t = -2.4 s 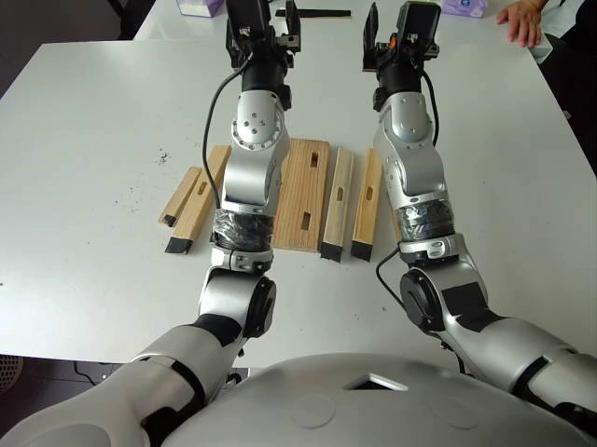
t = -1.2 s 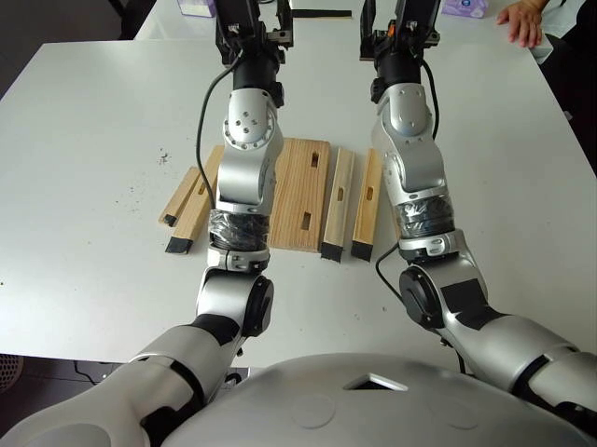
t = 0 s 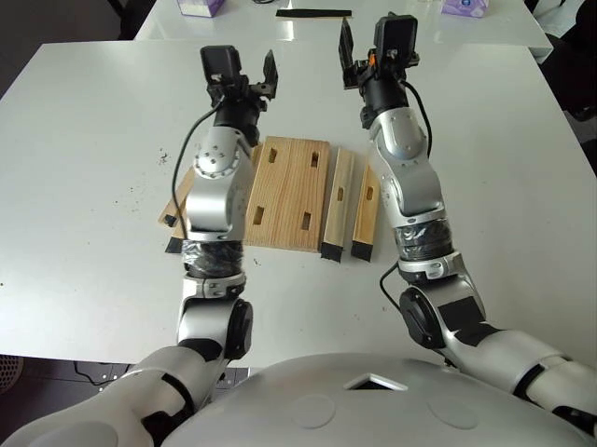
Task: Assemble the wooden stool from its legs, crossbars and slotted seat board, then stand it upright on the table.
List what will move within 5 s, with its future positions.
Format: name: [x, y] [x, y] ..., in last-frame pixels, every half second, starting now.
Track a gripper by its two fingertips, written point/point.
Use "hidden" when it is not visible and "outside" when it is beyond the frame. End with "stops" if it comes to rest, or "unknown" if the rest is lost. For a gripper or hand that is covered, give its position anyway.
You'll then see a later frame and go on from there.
short wooden crossbar: [182, 196] [182, 196] [182, 196] [182, 196] [182, 196] [160, 132] [221, 2] [311, 45] [326, 63] [328, 63] [343, 73]
left gripper: [215, 51]/[271, 49] [169, 131]/[207, 136] [154, 179]/[183, 188] [159, 196]/[183, 205] [164, 208]/[181, 216] [152, 159]/[162, 163] [214, 11]/[229, 7] [284, 84]/[298, 97] [294, 105]/[307, 119] [295, 107]/[308, 121] [281, 108]/[296, 121]
right gripper: [344, 17]/[392, 12] [349, 45]/[392, 42] [347, 61]/[388, 58] [345, 67]/[386, 63] [346, 73]/[386, 68] [354, 66]/[393, 65] [354, 0]/[383, 0] [342, 3]/[354, 0] [326, 3]/[339, 1] [322, 11]/[329, 4] [335, 33]/[341, 22]

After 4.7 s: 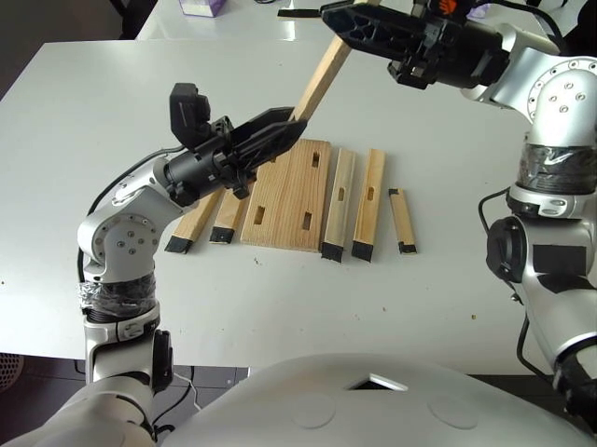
short wooden crossbar: [329, 63] [362, 89] [385, 140] [380, 168] [382, 171] [383, 173] [382, 171] stops
left gripper: [295, 108]/[308, 122] [263, 109]/[279, 115] [222, 93]/[239, 85] [211, 81]/[227, 69] [213, 85]/[228, 73] [212, 88]/[228, 77] [216, 90]/[232, 79] [220, 90]/[236, 80] [221, 97]/[237, 86] [226, 101]/[242, 91] [234, 99]/[251, 91]
right gripper: [321, 14]/[326, 5] [352, 62]/[358, 49] [370, 133]/[376, 117] [365, 164]/[370, 148] [367, 167]/[372, 151] [367, 169]/[372, 153] [366, 167]/[371, 151] [368, 173]/[374, 156] [380, 158]/[390, 134] [369, 133]/[383, 106] [331, 124]/[347, 101]

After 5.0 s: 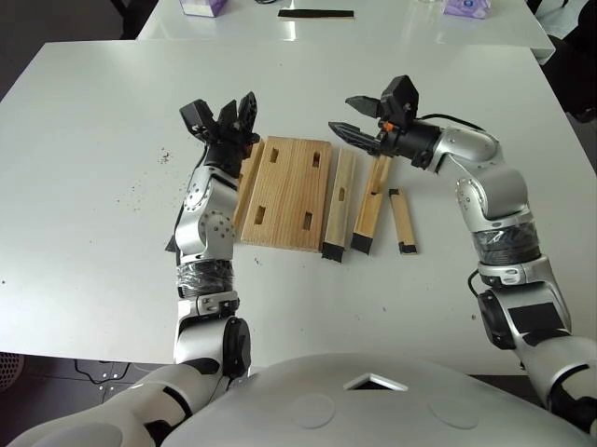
short wooden crossbar: [379, 170] [379, 170] [379, 170] [376, 169] [373, 168] [375, 167] [380, 166] [390, 122] [407, 53] [402, 21] [397, 64]
slotted wooden leg: [370, 198] [370, 198] [370, 198] [369, 198] [368, 197] [369, 196] [372, 195] [362, 151] [353, 86] [342, 70] [313, 112]
left gripper: [235, 99]/[252, 91] [228, 101]/[245, 92] [207, 135]/[222, 124] [214, 136]/[229, 126] [221, 137]/[236, 127] [224, 138]/[239, 129] [223, 139]/[238, 129] [221, 98]/[236, 86] [229, 41]/[244, 28] [275, 43]/[291, 32] [304, 78]/[326, 75]
right gripper: [328, 124]/[345, 101] [323, 90]/[344, 59] [365, 227]/[383, 210] [363, 226]/[386, 208] [361, 224]/[388, 205] [362, 222]/[389, 204] [366, 219]/[388, 203] [367, 183]/[387, 172] [363, 134]/[384, 125] [367, 131]/[382, 111] [362, 178]/[373, 152]

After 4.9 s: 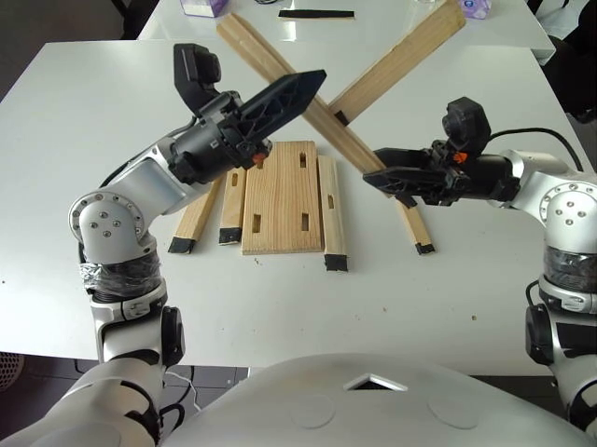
short wooden crossbar: [397, 62] [394, 71] [354, 96] [290, 131] [268, 162] [270, 172] [280, 179] [283, 182] [287, 187] [288, 192] [289, 196]
slotted wooden leg: [313, 110] [312, 119] [279, 132] [226, 146] [205, 163] [208, 172] [219, 173] [224, 182] [229, 190] [230, 198] [231, 204]
left gripper: [304, 76]/[326, 73] [301, 84]/[322, 82] [274, 98]/[291, 104] [231, 116]/[241, 134] [218, 137]/[224, 162] [222, 146]/[227, 171] [237, 149]/[240, 176] [242, 162]/[247, 190] [245, 175]/[253, 204] [241, 187]/[249, 220] [226, 189]/[237, 223]
right gripper: [363, 177]/[373, 151] [361, 184]/[370, 157] [364, 177]/[375, 153] [371, 161]/[385, 143] [373, 159]/[388, 143] [374, 159]/[388, 142] [372, 161]/[386, 144] [366, 168]/[380, 151] [360, 174]/[374, 158] [356, 178]/[372, 164] [355, 182]/[372, 170]

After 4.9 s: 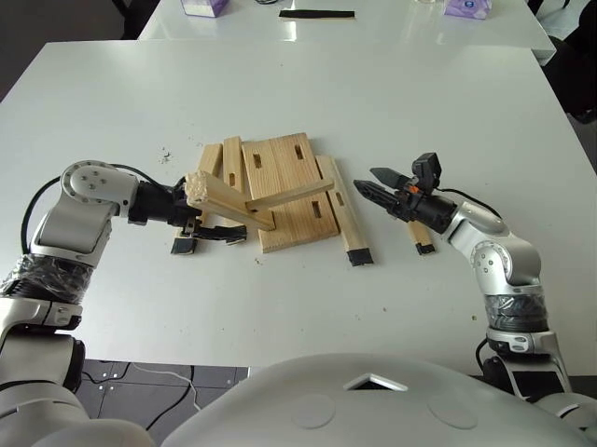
slotted wooden leg: [198, 199] [198, 199] [198, 199] [198, 199] [175, 144] [147, 76] [118, 7] [218, 7] [284, 21] [309, 36] [321, 45]
left gripper: [237, 197]/[246, 233] [183, 161]/[202, 185] [178, 173]/[207, 191] [176, 210]/[207, 217] [159, 174]/[188, 173] [138, 119]/[165, 111] [117, 63]/[143, 49] [193, 54]/[220, 68] [240, 68]/[265, 98] [255, 83]/[279, 118] [264, 89]/[285, 126]
right gripper: [354, 182]/[370, 170] [359, 182]/[377, 173] [397, 150]/[421, 148] [416, 146]/[444, 148] [411, 132]/[437, 135] [401, 114]/[425, 117] [392, 95]/[413, 99] [373, 30]/[395, 28] [358, 11]/[369, 0] [347, 15]/[353, 0] [338, 13]/[348, 0]

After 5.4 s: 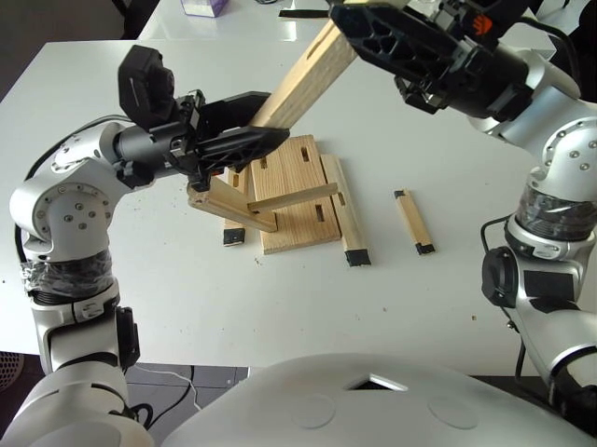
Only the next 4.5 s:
short wooden crossbar: [293, 197] [293, 197] [293, 197] [294, 200] [295, 201] [296, 202] [301, 199] [299, 194] [294, 183] [290, 177]
slotted wooden leg: [330, 52] [341, 47] [352, 43] [383, 47] [376, 125] [369, 170] [367, 165] [359, 166] [352, 168] [347, 168]
slotted wooden seat board: [292, 194] [292, 194] [292, 194] [290, 196] [290, 197] [291, 197] [294, 196] [296, 191] [300, 182] [299, 171]
slotted wooden leg: [232, 205] [232, 205] [232, 205] [234, 210] [234, 211] [235, 212] [240, 211] [239, 202] [235, 181] [230, 172]
left gripper: [271, 94]/[290, 132] [267, 91]/[286, 128] [263, 88]/[283, 124] [249, 95]/[266, 125] [196, 88]/[220, 97] [165, 100]/[192, 94] [170, 121]/[197, 113] [159, 107]/[190, 101] [185, 37]/[249, 35] [251, 57]/[311, 73]
right gripper: [330, 11]/[343, 0] [337, 26]/[346, 4] [343, 40]/[349, 7] [386, 31]/[390, 6] [368, 126]/[370, 101] [353, 184]/[352, 157] [352, 183]/[346, 156] [343, 184]/[337, 158] [335, 185]/[334, 159] [328, 185]/[330, 158]

